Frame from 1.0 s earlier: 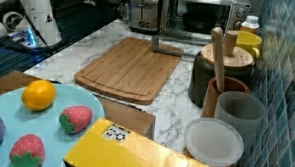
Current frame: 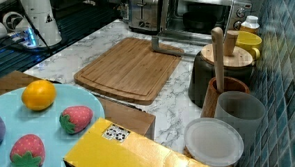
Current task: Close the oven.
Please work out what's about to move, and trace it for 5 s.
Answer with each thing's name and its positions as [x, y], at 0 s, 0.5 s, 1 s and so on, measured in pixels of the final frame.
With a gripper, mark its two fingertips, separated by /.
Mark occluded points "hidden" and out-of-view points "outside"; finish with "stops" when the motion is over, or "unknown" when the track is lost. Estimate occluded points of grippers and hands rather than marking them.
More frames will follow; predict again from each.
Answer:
toaster oven door: [189, 42] [189, 42] [189, 42] [189, 42] [189, 42] [189, 42] [189, 40] [190, 35] [191, 31] [193, 25] [195, 19]
robot gripper: outside outside [178, 35]/[183, 36] [176, 40]/[181, 41] [173, 47]/[178, 48] [175, 52]/[179, 53] [177, 51]/[181, 53] [179, 43]/[183, 44] [181, 34]/[186, 35] outside outside

